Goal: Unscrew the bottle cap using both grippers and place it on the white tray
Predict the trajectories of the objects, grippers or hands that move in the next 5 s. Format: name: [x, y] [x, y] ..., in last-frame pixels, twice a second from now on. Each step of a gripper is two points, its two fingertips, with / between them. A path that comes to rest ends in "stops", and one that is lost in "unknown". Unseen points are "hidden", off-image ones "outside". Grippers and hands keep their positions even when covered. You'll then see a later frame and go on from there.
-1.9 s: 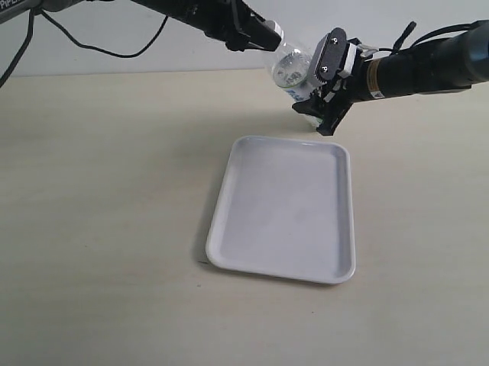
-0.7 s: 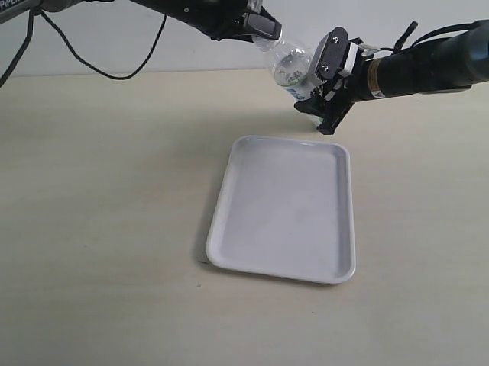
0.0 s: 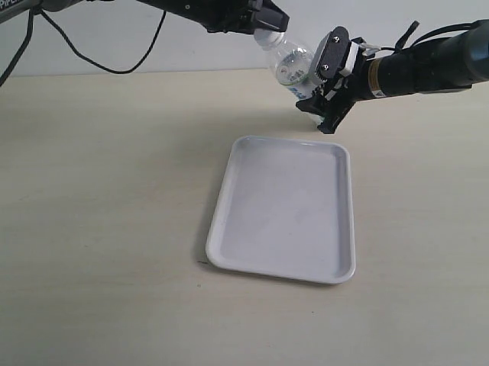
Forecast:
robot's left gripper: [259, 28]/[289, 26] outside/[283, 20] outside/[264, 40] [262, 1]/[262, 49] [262, 4]/[262, 52] [271, 12]/[270, 60] [274, 24]/[274, 46] [275, 20]/[274, 54] [273, 14]/[275, 50] [271, 12]/[275, 55] [270, 23]/[274, 63]

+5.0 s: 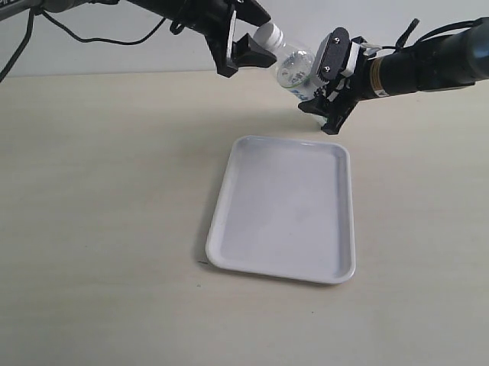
clear plastic bottle with lime label: [302, 78] [302, 78] [302, 77] [302, 76] [302, 76] [303, 76] [306, 73] [306, 69] [304, 67] stops
white bottle cap: [267, 35] [268, 36] [270, 34] [272, 32] [271, 31] [261, 24] hidden hidden [277, 127] [290, 173] [292, 201]
robot's left gripper: [270, 23]/[274, 63] [271, 27]/[274, 55] [273, 25]/[278, 51] [268, 28]/[282, 43] [266, 32]/[284, 37] [264, 34]/[285, 28] outside [245, 50]/[252, 70] [277, 118]/[279, 144] [289, 170]/[289, 196] [292, 199]/[290, 226]
robot's right gripper: [301, 109]/[311, 78] [301, 109]/[311, 78] [301, 109]/[311, 78] [302, 108]/[313, 77] [303, 107]/[314, 77] [303, 107]/[314, 77] [304, 106]/[316, 76] [297, 95]/[314, 69] [294, 98]/[312, 75] [288, 100]/[306, 79] [289, 99]/[308, 79]

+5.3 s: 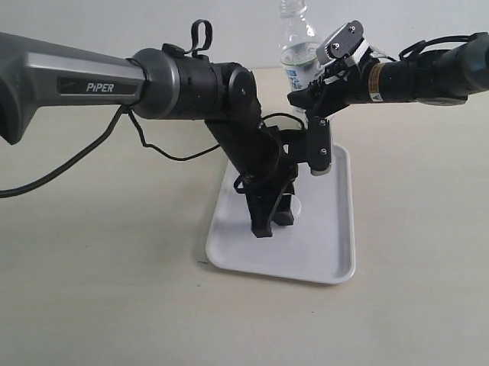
clear plastic bottle with lime label: [303, 65] [304, 64] [304, 64] [304, 64] [304, 65] [304, 67] [306, 68] [311, 69] stops
robot's left gripper: [291, 200]/[288, 228] [292, 198]/[289, 225] [289, 195]/[286, 228] [282, 191]/[278, 231] [276, 184]/[274, 227] [230, 181]/[230, 181] [226, 178]/[226, 179] stops
robot's right gripper: [288, 99]/[307, 79] [289, 96]/[308, 77] [289, 96]/[309, 77] [289, 96]/[309, 76] [289, 97]/[308, 78] [284, 95]/[305, 78] [283, 97]/[307, 77] [281, 95]/[312, 70] [286, 103]/[318, 82] [307, 85]/[336, 72] [314, 81]/[339, 70]

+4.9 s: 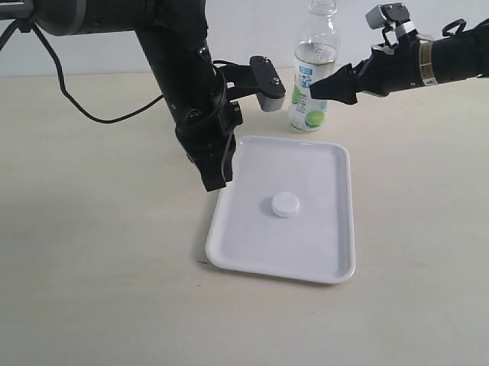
robot's left gripper: [226, 179]/[226, 180] [226, 179]/[226, 179] [226, 140]/[227, 140] [116, 84]/[117, 84] [35, 103]/[35, 103] [47, 140]/[47, 140] stops
robot's right gripper: [310, 92]/[337, 79] [346, 67]/[361, 63] [388, 78]/[402, 100] [387, 85]/[398, 129] [392, 108]/[393, 112] [400, 129]/[400, 129] [442, 133]/[442, 134] [431, 143]/[432, 144] outside outside outside

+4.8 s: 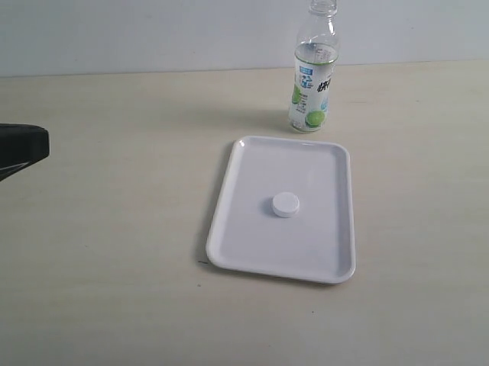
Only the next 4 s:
robot's left gripper: [47, 141]/[48, 142] [47, 141]/[48, 142] [47, 141]/[48, 142] [45, 140]/[45, 140] outside outside stops

